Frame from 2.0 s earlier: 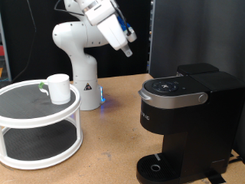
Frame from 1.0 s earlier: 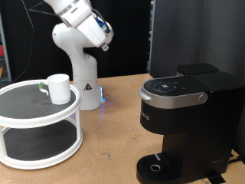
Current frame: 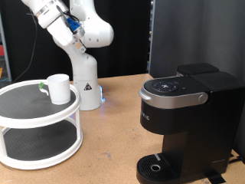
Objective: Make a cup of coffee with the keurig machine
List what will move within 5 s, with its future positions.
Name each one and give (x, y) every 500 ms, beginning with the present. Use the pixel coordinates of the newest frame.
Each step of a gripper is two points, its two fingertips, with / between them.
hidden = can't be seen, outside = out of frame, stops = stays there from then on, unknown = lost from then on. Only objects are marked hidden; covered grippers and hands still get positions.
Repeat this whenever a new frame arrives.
robot gripper: (83, 51)/(85, 50) (74, 52)/(76, 50) (61, 51)/(63, 50) (55, 51)/(57, 49) (46, 51)/(49, 48) (42, 52)/(45, 50) (38, 53)/(41, 51) (38, 54)/(41, 52) (38, 57)/(41, 55) (38, 63)/(41, 61) (38, 68)/(42, 64)

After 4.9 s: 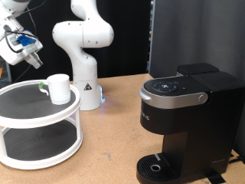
white mug with green-taped handle: (58, 89) (58, 89) (58, 89) (58, 89) (58, 89) (58, 89) (57, 89) (57, 82) (58, 72) (67, 72) (81, 79)
robot gripper: (38, 67)/(41, 64) (37, 71)/(44, 65) (37, 75)/(47, 66) (39, 81)/(50, 72) (39, 86)/(49, 77) (40, 89)/(48, 80) (42, 88)/(46, 83) (43, 81)/(46, 78) (44, 72)/(46, 68) (52, 72)/(55, 68) (65, 78)/(69, 75)

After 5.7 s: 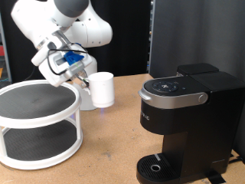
white mug with green-taped handle: (101, 89) (105, 99) (109, 109) (116, 124) (118, 134) (125, 138) (135, 143) (143, 147) (147, 150) (150, 151) (152, 152)
robot gripper: (85, 87)/(88, 84) (89, 96)/(92, 93) (94, 106)/(97, 103) (101, 121)/(105, 117) (104, 130)/(107, 126) (111, 134)/(114, 130) (120, 139)/(123, 135) (127, 143)/(131, 139) (132, 146)/(135, 142) (135, 147)/(138, 143) (136, 148)/(140, 145)

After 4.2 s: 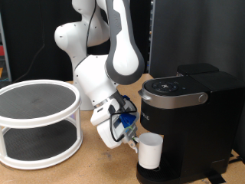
white mug with green-taped handle: (149, 150) (151, 151) (151, 154) (150, 157) stops
robot gripper: (134, 146)/(137, 143) (135, 148)/(139, 144) (135, 150)/(140, 143) (128, 150)/(136, 136) (117, 144)/(126, 127) (113, 135)/(123, 118) (115, 121)/(126, 105) (118, 106)/(129, 90) (122, 90)/(131, 76) (127, 76)/(133, 63) (133, 61)/(135, 51)

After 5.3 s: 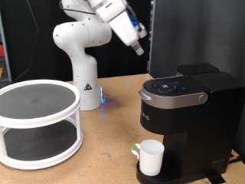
robot gripper: (141, 54)/(138, 48) (143, 57)/(131, 49) (153, 53)/(139, 45) (166, 54)/(151, 46) (174, 58)/(158, 50) (178, 71)/(161, 60) (176, 77)/(163, 68) (172, 81)/(163, 74) (169, 85)/(164, 81) (166, 86)/(162, 83) (165, 87)/(162, 84)

